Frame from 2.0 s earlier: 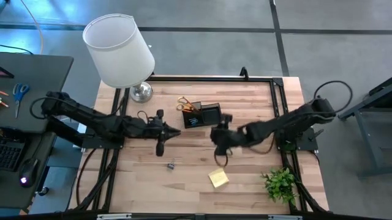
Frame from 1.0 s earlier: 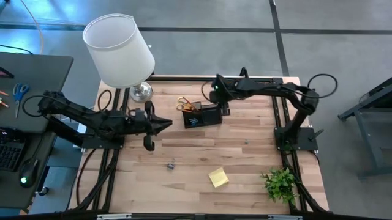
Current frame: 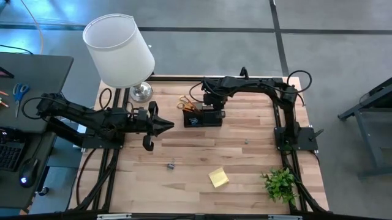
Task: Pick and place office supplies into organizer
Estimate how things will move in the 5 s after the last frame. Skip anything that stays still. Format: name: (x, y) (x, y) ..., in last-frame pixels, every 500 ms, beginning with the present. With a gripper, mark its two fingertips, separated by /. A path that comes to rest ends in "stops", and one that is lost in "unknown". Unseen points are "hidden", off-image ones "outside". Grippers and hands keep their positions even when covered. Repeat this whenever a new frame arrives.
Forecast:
robot's right gripper: (216, 108)/(216, 108) (216, 112)/(216, 112) (216, 111)/(216, 111) (216, 112)/(216, 112) (216, 113)/(216, 110) (218, 113)/(218, 107) (234, 127)/(235, 122) (243, 138)/(245, 133) (245, 142)/(250, 139) stops

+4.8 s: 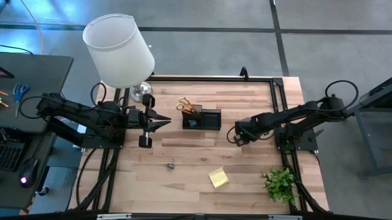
robot's right gripper: (244, 141)/(248, 140) (244, 145)/(248, 143) (245, 144)/(248, 142) (247, 143)/(249, 142) (246, 145)/(246, 145) (245, 129)/(246, 127) (251, 129)/(253, 124) (251, 130)/(253, 126) (251, 131)/(253, 127) stops

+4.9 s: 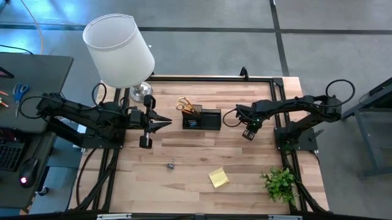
robot's left gripper: (172, 121)/(172, 122) (172, 121)/(172, 122) (172, 120)/(172, 121) (172, 121)/(172, 122) (172, 121)/(172, 122) (169, 119)/(169, 120) (168, 123)/(168, 124) (172, 150)/(173, 158) (166, 160)/(171, 166) (168, 161)/(173, 167) (168, 166)/(175, 171)
robot's right gripper: (252, 130)/(252, 129) (232, 133)/(233, 132) (203, 131)/(203, 129) (195, 122)/(195, 119) (194, 124)/(195, 119) (194, 150)/(193, 144) (185, 152)/(183, 147) (210, 140)/(210, 136) (221, 132)/(222, 129) stops

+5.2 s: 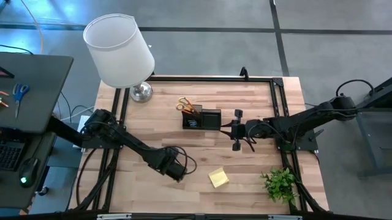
robot's left gripper: (167, 164)/(174, 168) (166, 163)/(172, 167) (166, 163)/(173, 167) (166, 163)/(172, 168) (168, 164)/(175, 169) (169, 163)/(176, 167) (172, 160)/(178, 165) (173, 159)/(177, 165) (172, 160)/(177, 166) (175, 161)/(178, 165) (180, 159)/(182, 163)

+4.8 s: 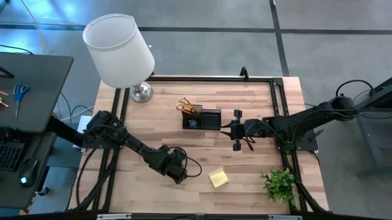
robot's left gripper: (177, 162)/(178, 164) (187, 145)/(189, 148) (188, 123)/(191, 126) (191, 122)/(194, 124) (191, 121)/(195, 123) (189, 121)/(198, 128) (189, 136)/(196, 145) (190, 159)/(194, 170) (193, 167)/(193, 178) (192, 174)/(189, 184) (193, 171)/(190, 181)
robot's right gripper: (220, 131)/(220, 128) (220, 131)/(220, 128) (221, 131)/(221, 128) (221, 131)/(221, 128) (221, 132)/(221, 128) (221, 133)/(221, 129) (222, 148)/(221, 145) (220, 161)/(219, 157) (220, 171)/(219, 165) (219, 173)/(218, 168) (220, 176)/(219, 171)

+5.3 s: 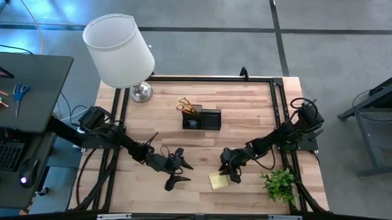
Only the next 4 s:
yellow sticky note pad: (219, 180) (218, 177) (211, 148) (212, 120) stops
robot's right gripper: (220, 176)/(220, 172) (219, 173)/(219, 173) (213, 138)/(213, 138) (215, 113)/(215, 113) (213, 113)/(213, 113) (213, 115)/(213, 115) stops

